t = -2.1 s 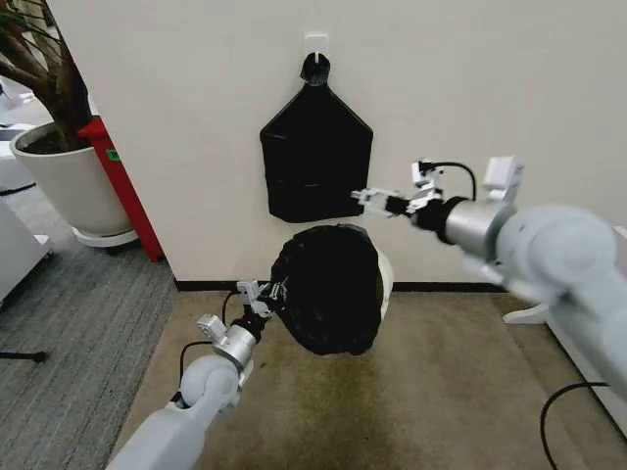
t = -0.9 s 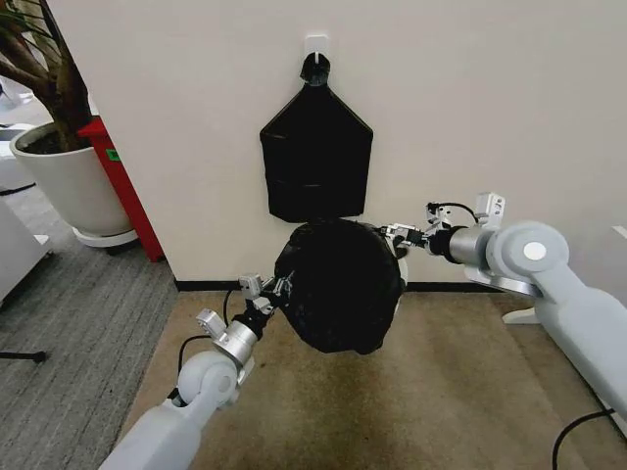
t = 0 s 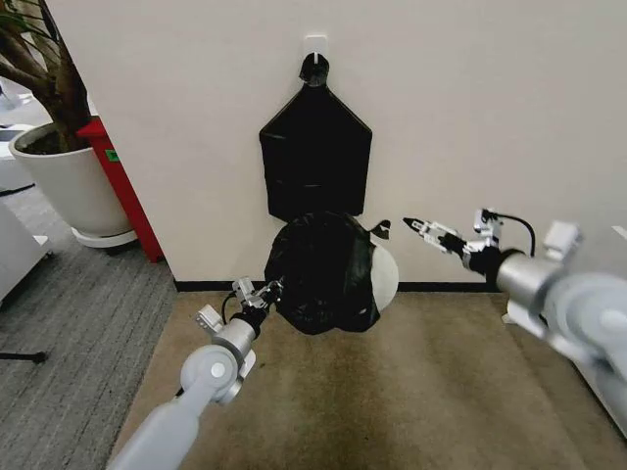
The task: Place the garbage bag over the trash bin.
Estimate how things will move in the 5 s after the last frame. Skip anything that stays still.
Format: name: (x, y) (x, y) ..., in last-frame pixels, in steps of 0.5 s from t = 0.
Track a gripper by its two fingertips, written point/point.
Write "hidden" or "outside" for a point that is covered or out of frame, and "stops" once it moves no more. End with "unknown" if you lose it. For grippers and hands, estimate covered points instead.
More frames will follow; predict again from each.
black garbage bag: (322, 272) (315, 273) (313, 273) (318, 273) (324, 271) (329, 271) (332, 270) (335, 269) (332, 274) (327, 280) (323, 286)
white trash bin: (335, 273) (333, 272) (334, 272) (338, 273) (337, 273) (340, 273) (341, 273) (343, 273) (338, 277) (332, 281) (326, 286)
robot's left gripper: (286, 273)/(286, 273) (279, 282)/(279, 281) (284, 284)/(284, 284) (288, 283)/(289, 282) (287, 282)/(287, 281) (291, 283)/(291, 282) (290, 285)/(290, 284) (291, 282)/(291, 281) (290, 280)/(291, 280) (284, 287)/(285, 287) (280, 284)/(281, 283)
robot's right gripper: (436, 235)/(409, 220) (411, 290)/(380, 277) (398, 303)/(367, 292) (399, 306)/(368, 294) (416, 318)/(385, 306) (422, 325)/(391, 311) (411, 319)/(379, 307) (417, 325)/(386, 313) (416, 318)/(385, 304) (437, 280)/(400, 269) (343, 221)/(315, 222)

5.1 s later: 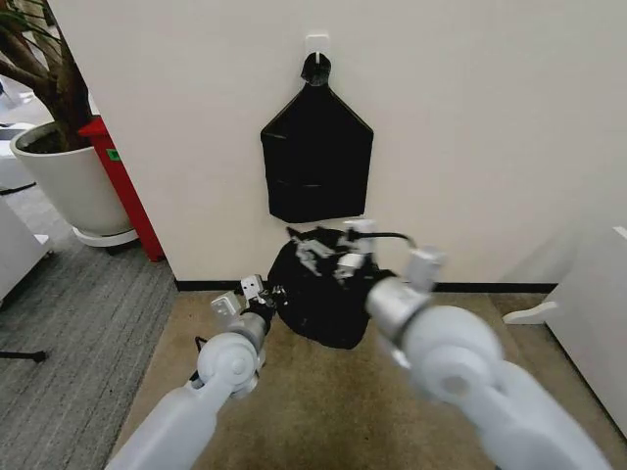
black garbage bag: (322, 287) (325, 286) (330, 284) (332, 283) (333, 282) (334, 280) stops
white trash bin: (324, 287) (326, 286) (330, 284) (332, 283) (333, 282) (334, 280) stops
robot's left gripper: (281, 282)/(282, 282) (282, 278)/(283, 277) (285, 273)/(285, 273) (286, 268)/(287, 268) (287, 266)/(288, 266) stops
robot's right gripper: (323, 226)/(298, 227) (308, 248)/(303, 247) (302, 253)/(302, 253) (314, 263)/(314, 263) (310, 260)/(310, 260) (310, 264)/(310, 264) (316, 271)/(315, 271) (328, 260)/(327, 260) (331, 261)/(331, 261) (334, 272)/(334, 272) (334, 277)/(333, 277)

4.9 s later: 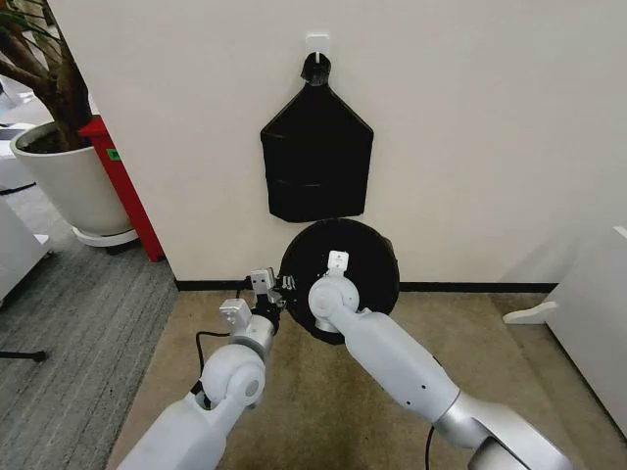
black garbage bag: (339, 280) (336, 276) (333, 273) (334, 274) (333, 274) (324, 273) (333, 270) (335, 271) (338, 272) (332, 271) (322, 271)
white trash bin: (339, 280) (336, 276) (333, 274) (334, 275) (333, 275) (324, 274) (334, 272) (336, 273) (338, 273) (333, 273) (325, 273)
robot's left gripper: (289, 264)/(290, 264) (287, 262)/(288, 262) (284, 259)/(284, 259) (285, 261)/(286, 261) (284, 263)/(285, 263) (277, 265)/(278, 265) (287, 252)/(287, 252) (288, 249)/(289, 250) (291, 246)/(292, 247) (286, 253)/(287, 253) (275, 266)/(275, 266)
robot's right gripper: (333, 276)/(333, 276) (322, 272)/(322, 272) (325, 276)/(325, 276) (331, 261)/(331, 261) (320, 256)/(320, 256) (315, 220)/(303, 220) (387, 201)/(361, 195) (387, 215)/(359, 206) (401, 219)/(373, 212) (399, 212)/(371, 202) (431, 226)/(407, 215)

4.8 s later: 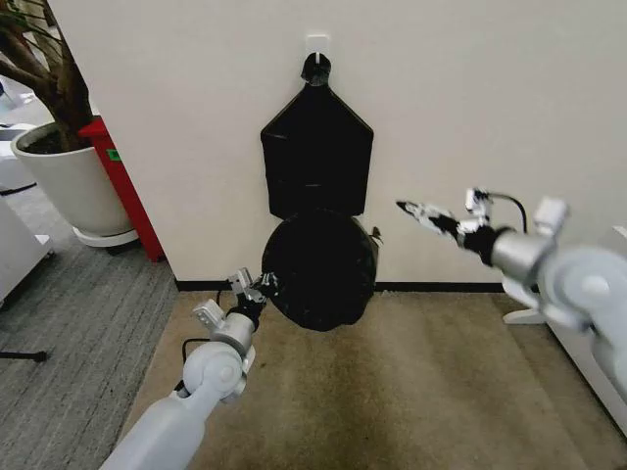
black garbage bag: (320, 270) (323, 273) (333, 290) (335, 290) (329, 305) (330, 323) (334, 339) (334, 340) (335, 335) stops
white trash bin: (322, 272) (329, 275) (340, 295) (342, 294) (332, 308) (330, 325) (332, 341) stops
robot's left gripper: (279, 260)/(279, 260) (279, 279)/(279, 279) (293, 305)/(294, 304) (294, 302)/(294, 301) (286, 301)/(287, 301) (281, 315)/(281, 314) (289, 328)/(290, 328) (284, 332)/(294, 329) (271, 325)/(298, 314) (258, 329)/(290, 315) (274, 330)/(303, 317)
robot's right gripper: (420, 207)/(394, 194) (425, 300)/(401, 288) (404, 335)/(381, 320) (417, 355)/(392, 339) (405, 363)/(379, 347) (464, 348)/(430, 334) (479, 342)/(441, 329) (478, 343)/(440, 331) (467, 340)/(429, 329) stops

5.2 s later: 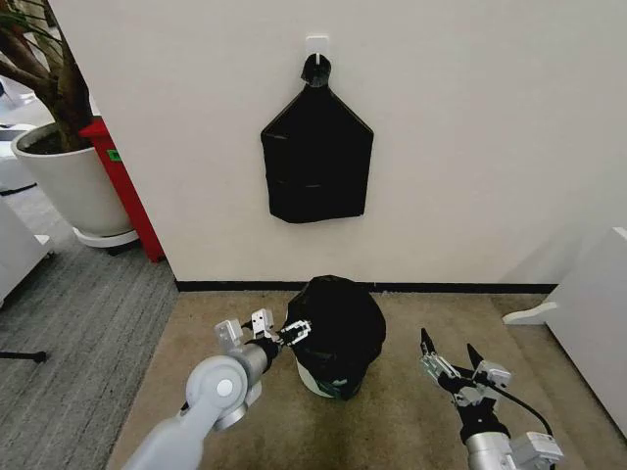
robot's left gripper: (285, 333)/(313, 321) (276, 331)/(301, 317) (280, 329)/(301, 322) (267, 332)/(285, 323) (271, 325)/(291, 324) (282, 323)/(301, 328) (271, 319)/(287, 323) (232, 290)/(253, 280) (204, 289)/(237, 280) (181, 291)/(217, 280) (172, 286)/(209, 275)
robot's right gripper: (464, 341)/(426, 330) (465, 341)/(426, 331) (464, 342)/(425, 331) (460, 340)/(421, 330) (456, 339)/(418, 329) (455, 342)/(417, 332) (451, 340)/(413, 331) (456, 336)/(418, 326) (448, 294)/(413, 289) (368, 267)/(334, 268) (323, 289)/(290, 284)

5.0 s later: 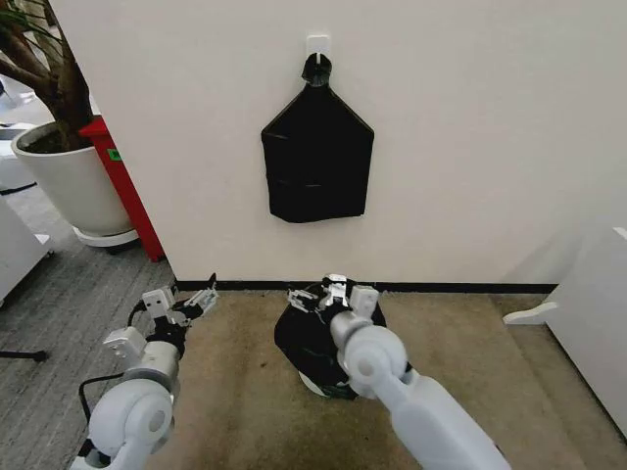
robot's left gripper: (172, 286)/(209, 275) (163, 278)/(200, 265) (161, 277)/(197, 264) (163, 276)/(199, 263) stops
robot's right gripper: (323, 289)/(290, 284) (299, 279)/(266, 273) (327, 288)/(294, 281) (307, 285)/(275, 275) (321, 289)/(288, 279) (321, 295)/(291, 282) (302, 282)/(270, 271) (324, 290)/(293, 279) (312, 288)/(282, 274) (305, 286)/(274, 273) (317, 295)/(286, 282)

